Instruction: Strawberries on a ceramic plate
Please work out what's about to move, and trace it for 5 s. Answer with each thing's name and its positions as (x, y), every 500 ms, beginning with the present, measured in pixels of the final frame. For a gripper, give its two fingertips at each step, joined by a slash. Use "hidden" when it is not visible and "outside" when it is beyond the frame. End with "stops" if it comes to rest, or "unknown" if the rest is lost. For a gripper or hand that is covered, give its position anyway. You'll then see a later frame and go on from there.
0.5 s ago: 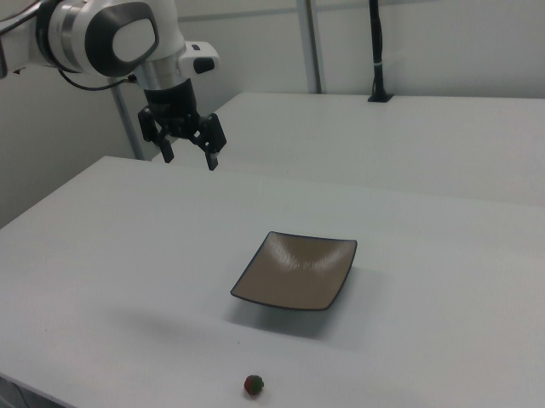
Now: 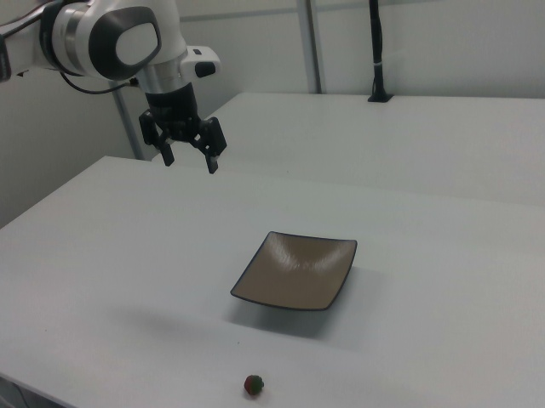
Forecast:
gripper: (213, 171)/(173, 165) (212, 173)/(172, 167) (212, 183)/(171, 177) (213, 208)/(166, 209) (216, 250)/(166, 252) (226, 293)/(176, 296) (251, 320)/(202, 331) (270, 348)/(222, 364) (271, 365)/(226, 382) (272, 374)/(233, 389) (264, 382)/(244, 389)

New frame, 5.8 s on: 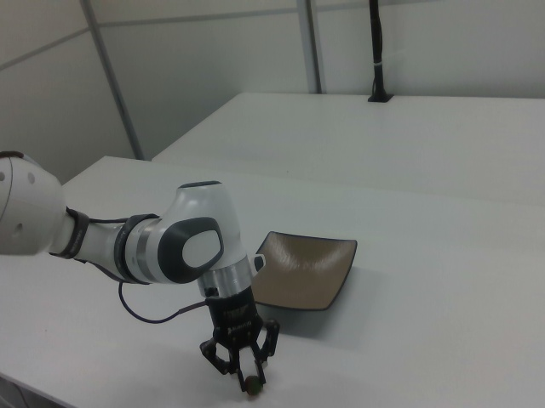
small red strawberry: (254, 385) (253, 362) (227, 294) (217, 249) (218, 218) (240, 231) (266, 251) (292, 272) (298, 277) stops
gripper: (262, 382)/(246, 389) (264, 363)/(247, 369) (243, 298)/(225, 302) (216, 235)/(198, 238) (222, 215)/(205, 216) (266, 223)/(252, 223) (295, 256)/(282, 255) (304, 274)/(290, 273) (318, 254)/(280, 250) (276, 191)/(237, 188) (212, 166)/(175, 157)

